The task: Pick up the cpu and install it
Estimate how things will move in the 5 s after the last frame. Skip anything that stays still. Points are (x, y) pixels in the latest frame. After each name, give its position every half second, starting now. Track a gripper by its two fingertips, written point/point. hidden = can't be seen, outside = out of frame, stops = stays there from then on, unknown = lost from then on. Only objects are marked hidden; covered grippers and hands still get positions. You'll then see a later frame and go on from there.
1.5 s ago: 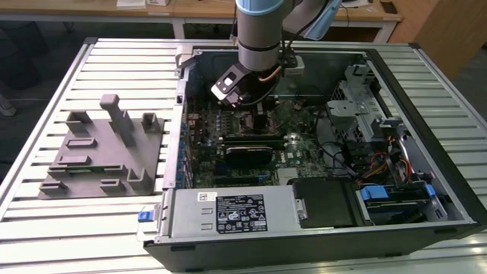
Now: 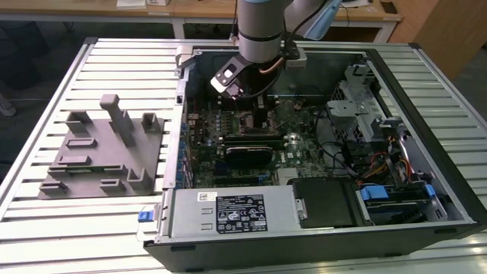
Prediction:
gripper: (257, 127)/(256, 111) (258, 126)/(256, 110) (257, 126)/(256, 111) (257, 123)/(256, 115) (257, 120)/(256, 118) (257, 119)/(257, 119) (257, 118)/(257, 118) (257, 116)/(257, 116) (257, 113)/(257, 112) (258, 110)/(258, 110) (258, 108)/(258, 107)

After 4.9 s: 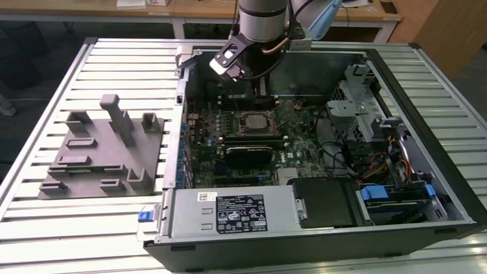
gripper: (258, 108)/(258, 108) (258, 108)/(258, 107) (258, 108)/(258, 107) (258, 108)/(258, 107) (259, 106)/(259, 106) (259, 104)/(259, 104) (260, 104)/(260, 104) (266, 104)/(266, 104) (272, 104)/(272, 104) (278, 104)/(278, 104) (284, 104)/(284, 104)

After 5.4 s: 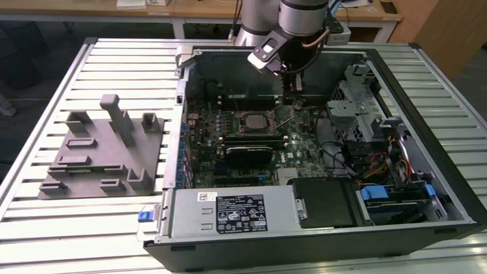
gripper: (287, 104)/(287, 104) (292, 104)/(292, 104) (296, 104)/(296, 104) (299, 104)/(299, 104) (302, 104)/(301, 104) (301, 106)/(301, 105) (301, 108)/(300, 108) (299, 110)/(299, 110) (299, 111)/(299, 111) (297, 111)/(297, 111) (294, 111)/(294, 111)

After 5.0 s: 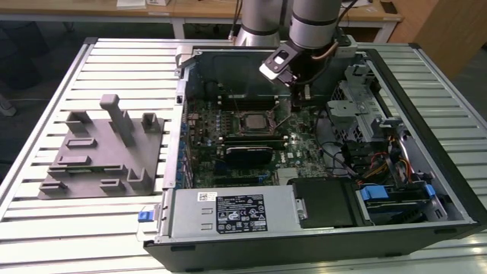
metal CPU socket cover: (282, 113) (279, 112) (275, 111) (270, 110) (260, 117) (256, 120) stops
gripper: (294, 111)/(294, 111) (291, 110)/(291, 110) (284, 110)/(284, 110) (278, 110)/(278, 110) (276, 110)/(276, 110) (276, 110)/(276, 110) (272, 110)/(272, 110) (269, 111)/(269, 111) (266, 112)/(266, 112) (260, 113)/(260, 113) (258, 115)/(258, 115)

